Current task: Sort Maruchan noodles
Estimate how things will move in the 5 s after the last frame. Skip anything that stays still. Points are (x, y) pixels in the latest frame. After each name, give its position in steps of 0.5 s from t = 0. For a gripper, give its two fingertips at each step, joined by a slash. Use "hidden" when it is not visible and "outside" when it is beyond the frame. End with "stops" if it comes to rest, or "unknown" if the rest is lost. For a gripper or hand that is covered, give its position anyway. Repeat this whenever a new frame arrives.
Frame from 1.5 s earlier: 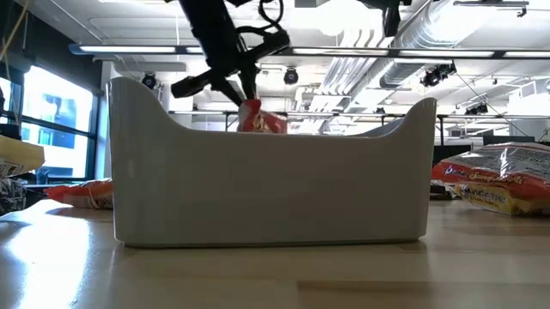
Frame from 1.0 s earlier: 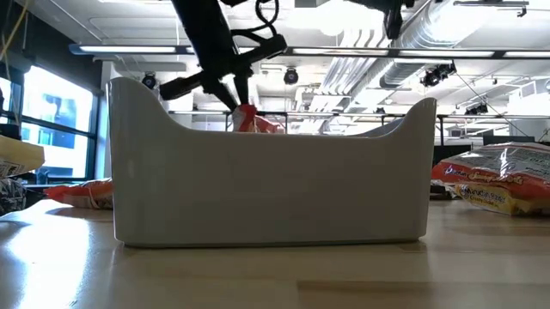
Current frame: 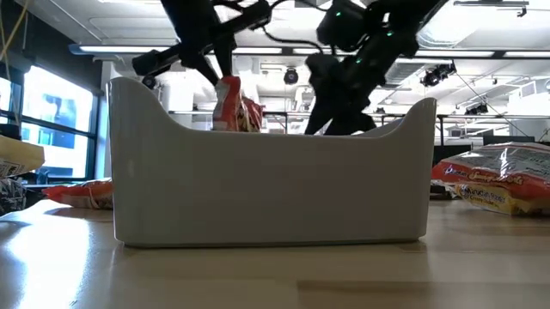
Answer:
red noodle packet: (237, 120) (232, 113) (226, 106) (227, 113) (229, 120) (219, 132) (212, 151) (212, 158) (215, 162) (217, 164) (220, 164)
robot's left gripper: (234, 103)/(234, 103) (226, 85)/(226, 85) (220, 86)/(220, 86) (220, 90)/(220, 90) (225, 98)/(225, 98) (208, 112)/(208, 112) (189, 130)/(198, 128) (186, 122)/(196, 120) (190, 68)/(194, 66) (175, 62)/(175, 62) (185, 58)/(185, 58)
robot's right gripper: (308, 136)/(319, 147) (306, 166)/(310, 169) (310, 174)/(310, 174) (317, 176)/(317, 176) (316, 168)/(316, 168) (318, 169)/(318, 169) (317, 167)/(317, 167) (318, 167)/(318, 167) (322, 169)/(322, 169) (324, 170)/(325, 170) (314, 163)/(333, 171)

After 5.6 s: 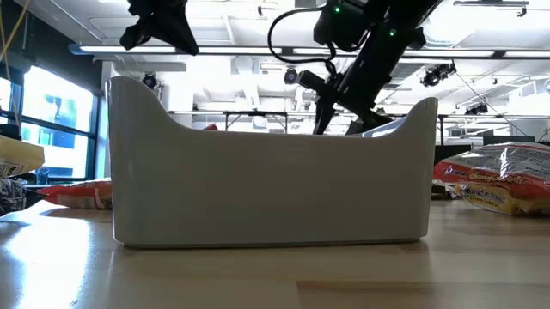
yellow noodle packet: hidden hidden hidden hidden hidden hidden hidden hidden hidden (305, 84) (301, 27)
robot's left gripper: (198, 54)/(198, 54) (203, 48)/(203, 48) (249, 16)/(249, 16) (312, 18)/(317, 4) (351, 104)/(372, 78) (311, 158)/(324, 144) (308, 159)/(313, 149) (314, 193)/(314, 188) (306, 170)/(306, 169) (293, 51)/(293, 51) outside
robot's right gripper: (314, 147)/(332, 157) (328, 120)/(341, 128) (341, 71)/(342, 74) (370, 70)/(370, 70) (392, 73)/(392, 73) (395, 64)/(395, 64) (395, 61)/(395, 61) (394, 62)/(394, 62) (392, 63)/(392, 63) (396, 52)/(396, 60) (390, 7)/(385, 39)

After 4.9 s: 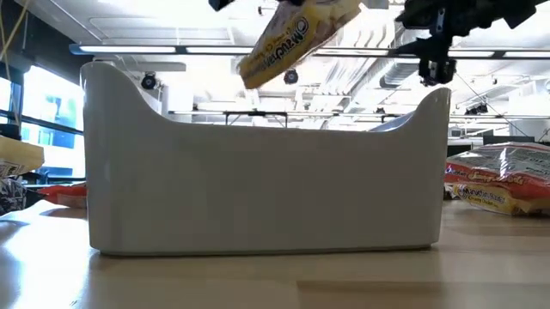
yellow noodle packet: (298, 34) (313, 0) (315, 4) (300, 12) (287, 22) (289, 22) (287, 17) (287, 22) (291, 35) (289, 43) (289, 46)
robot's left gripper: (304, 7)/(304, 7) outside outside outside (302, 4)/(302, 4) outside outside outside (291, 9)/outside (278, 28)/(295, 5) (279, 47)/(297, 26)
robot's right gripper: (396, 24)/(394, 51) outside outside outside/(337, 18) (327, 2)/(330, 35) outside/(314, 29) (299, 2)/(299, 20) (299, 23)/(299, 29) (307, 49)/(308, 49) (302, 63)/(303, 61) (300, 60)/(302, 58)

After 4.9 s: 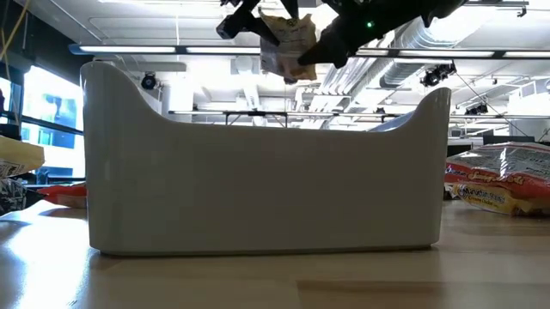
yellow noodle packet: (289, 46) (289, 44) (291, 45) (278, 20) (292, 12) (267, 30) (229, 42) (193, 52) (174, 69) (153, 88) (132, 106)
white plastic bin: (265, 176) (265, 176) (265, 176) (265, 176) (265, 176) (265, 176) (265, 176) (265, 176) (241, 176) (202, 176) (163, 177)
robot's left gripper: (280, 45)/(298, 24) (278, 48)/(293, 31) (281, 36)/(285, 32) (267, 9)/(267, 9) outside outside (196, 8)/(197, 8) (201, 15)/(202, 15) (198, 51)/(199, 51) (153, 79)/(158, 79) (117, 81)/(145, 80)
robot's right gripper: (301, 60)/(302, 59) (300, 56)/(301, 55) (299, 58)/(304, 56) (324, 83)/(331, 82) (342, 103)/(342, 103) (353, 89)/(353, 89) stops

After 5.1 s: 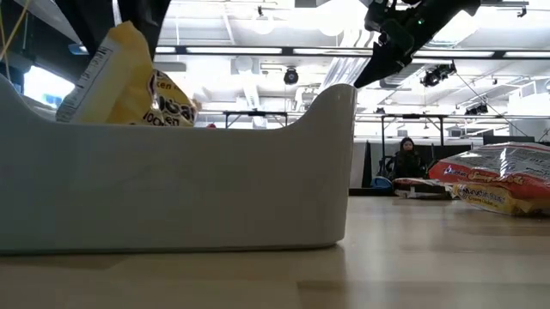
yellow noodle packet: (127, 106) (99, 89) (118, 88) (115, 80) (113, 72) (110, 64) hidden hidden (268, 123) (275, 122) (261, 116)
white plastic bin: (160, 177) (148, 177) (148, 177) (148, 177) (148, 176) (149, 176) (197, 163) (245, 150) (256, 166) (249, 153) (241, 146)
robot's left gripper: (114, 81)/(137, 81) (101, 70)/(101, 70) (121, 65)/(121, 65) (112, 38)/(112, 38) (131, 35)/(131, 35) (122, 26)/(122, 26) (112, 17)/(112, 17) (122, 22)/(122, 22) (132, 5)/(132, 5) (132, 6)/(132, 6) outside
robot's right gripper: (356, 87)/(356, 87) (381, 71)/(381, 72) (370, 58)/(373, 78) (350, 96)/(363, 130) (296, 101)/(314, 138) (286, 145)/(302, 161) (307, 163)/(309, 164) (326, 173)/(326, 174) (339, 176)/(339, 176) stops

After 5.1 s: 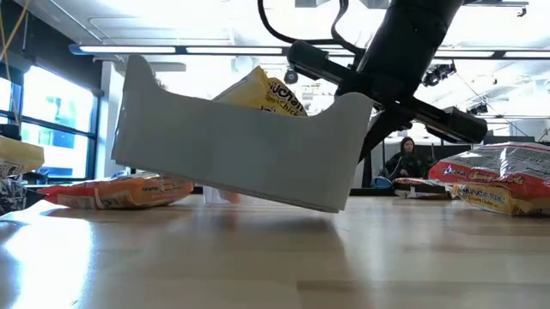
yellow noodle packet: (258, 115) (257, 117) (268, 127) (283, 143) (302, 156) (317, 162) stops
white plastic bin: (240, 144) (238, 144) (242, 149) (249, 156) (256, 167) (263, 177) stops
robot's left gripper: outside (254, 32)/outside (264, 95)/(297, 73) (271, 93)/(273, 92) (261, 43)/(261, 43) (269, 32)/(269, 32) (284, 22)/(284, 22) (345, 74)/(367, 52) (316, 114)/(348, 94) (310, 145)/(345, 129) (311, 148)/(346, 130)
robot's right gripper: (339, 172)/(339, 172) (337, 171)/(337, 171) (338, 172)/(338, 172) (343, 175)/(343, 175) (348, 178)/(349, 178) (341, 162)/(368, 173) (392, 110)/(397, 113) (419, 61)/(419, 62) (429, 62)/(429, 62) stops

